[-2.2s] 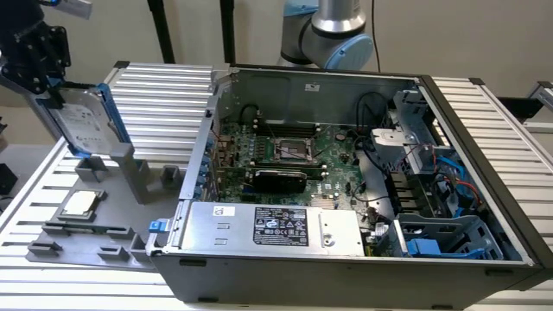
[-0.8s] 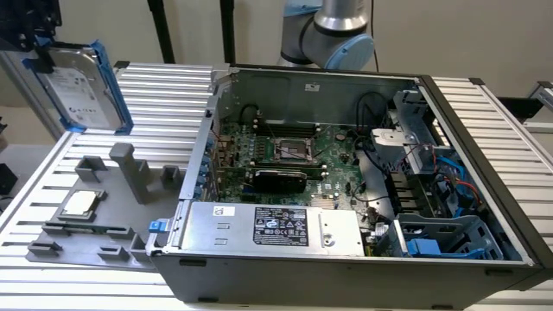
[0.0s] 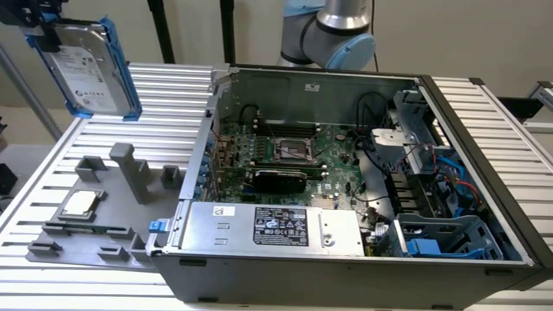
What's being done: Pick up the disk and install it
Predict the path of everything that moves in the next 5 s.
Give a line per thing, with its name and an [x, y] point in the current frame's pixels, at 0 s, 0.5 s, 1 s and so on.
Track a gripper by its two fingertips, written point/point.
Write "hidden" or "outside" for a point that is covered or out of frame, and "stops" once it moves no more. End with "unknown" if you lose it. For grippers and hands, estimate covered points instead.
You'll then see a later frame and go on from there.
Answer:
hard disk in blue caddy: [88, 71] [102, 65] [116, 59] [130, 54] [146, 54] [162, 54] [179, 54] [195, 55] [211, 57] [228, 59] [245, 62]
gripper: [63, 48]/[63, 48] [75, 37]/[75, 37] [91, 34]/[91, 34] [107, 33]/[107, 33] [124, 33]/[124, 33] [141, 33]/[141, 33] [158, 33]/[158, 33] [175, 34]/[175, 34] [193, 35]/[193, 35] [211, 37]/[211, 37] [228, 39]/[228, 39]

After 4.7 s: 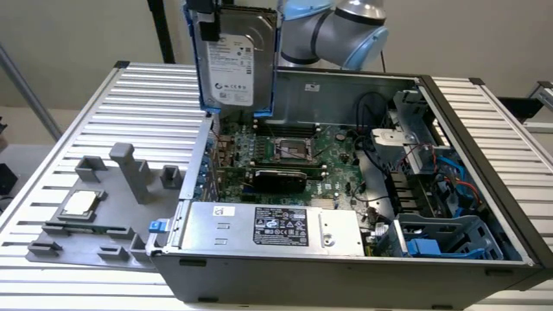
hard disk in blue caddy: [235, 60] [252, 64] [268, 68] [282, 73] [297, 79] [312, 84] [329, 91] [346, 98] [361, 105] [376, 112] [392, 119]
gripper: [217, 38]/[217, 38] [235, 41]/[235, 41] [249, 45]/[249, 45] [263, 50]/[263, 50] [278, 55]/[278, 55] [293, 61]/[293, 61] [308, 66]/[308, 66] [324, 72]/[324, 72] [341, 78]/[341, 78] [358, 85]/[358, 85] [374, 91]/[374, 91]

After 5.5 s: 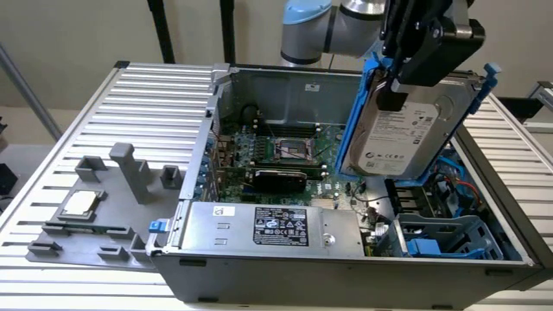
hard disk in blue caddy: [407, 126] [424, 134] [440, 141] [456, 149] [469, 158] [477, 166] [480, 173] [483, 177] stops
gripper: [387, 98]/[387, 98] [401, 106]/[401, 106] [417, 114]/[417, 114] [436, 124]/[436, 124] [457, 132]/[457, 132] [471, 140]/[471, 140] [473, 147]/[473, 147] [482, 152]/[482, 152] [489, 154]/[489, 154] stops

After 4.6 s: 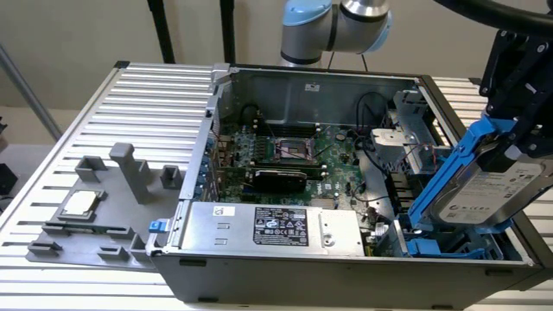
hard disk in blue caddy: [486, 180] [486, 180] [484, 180] [482, 182] [480, 184] [477, 187] [474, 189] [471, 192] [468, 194] [464, 198] [460, 202]
gripper: [489, 154]/[489, 154] [489, 154]/[489, 154] [489, 154]/[489, 154] [486, 156]/[486, 156] [483, 159]/[483, 159] [481, 162]/[481, 162] [478, 166]/[478, 166] [475, 169]/[475, 169] [473, 171]/[473, 171] [469, 174]/[469, 174] [464, 178]/[464, 178]

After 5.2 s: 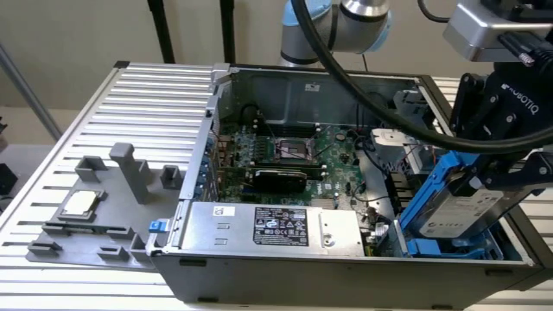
hard disk in blue caddy: [459, 203] [454, 208] [450, 212] [448, 216] [444, 220] [441, 223] [438, 226] [435, 231] [431, 236] [427, 243] [423, 249]
gripper: [463, 179]/[463, 179] [458, 184]/[458, 184] [454, 189]/[454, 189] [451, 193]/[451, 193] [447, 197]/[447, 197] [443, 200]/[443, 200] [441, 203]/[441, 203] [441, 207]/[441, 207] [438, 211]/[438, 211] [436, 214]/[436, 214] [429, 198]/[446, 230]

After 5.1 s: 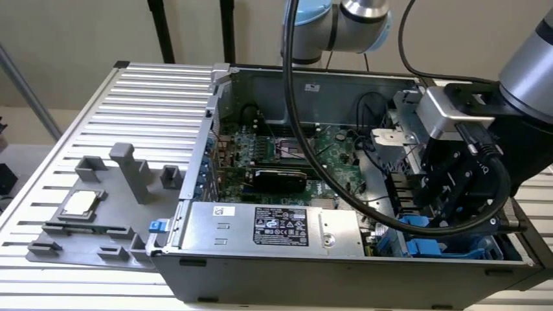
gripper: [426, 183]/[455, 242] [426, 183]/[455, 242] [426, 183]/[455, 242] [426, 183]/[455, 242] [426, 183]/[455, 242] [426, 183]/[455, 242] [433, 174]/[465, 234] [453, 196]/[453, 196] [461, 184]/[461, 184] [474, 177]/[474, 177] [488, 177]/[488, 177]

